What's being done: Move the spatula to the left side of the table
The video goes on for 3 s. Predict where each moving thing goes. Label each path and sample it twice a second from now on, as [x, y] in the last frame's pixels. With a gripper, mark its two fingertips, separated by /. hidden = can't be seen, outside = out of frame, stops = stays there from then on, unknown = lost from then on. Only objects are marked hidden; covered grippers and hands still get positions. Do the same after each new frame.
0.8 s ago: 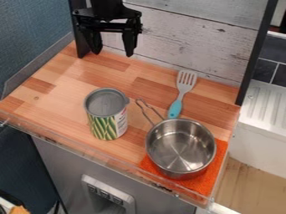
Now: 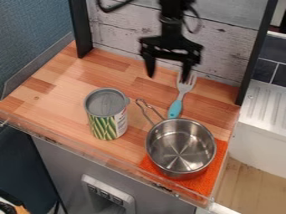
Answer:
gray spatula with teal handle: [182, 92] [182, 92] [182, 92] [182, 90] [164, 68] [114, 31] [63, 46]
robot gripper: [151, 77]/[183, 83] [159, 93]/[188, 98] [168, 109]/[193, 114] [172, 113]/[191, 116] [153, 92]/[168, 94] [99, 55]/[115, 56] [44, 66]/[58, 68]

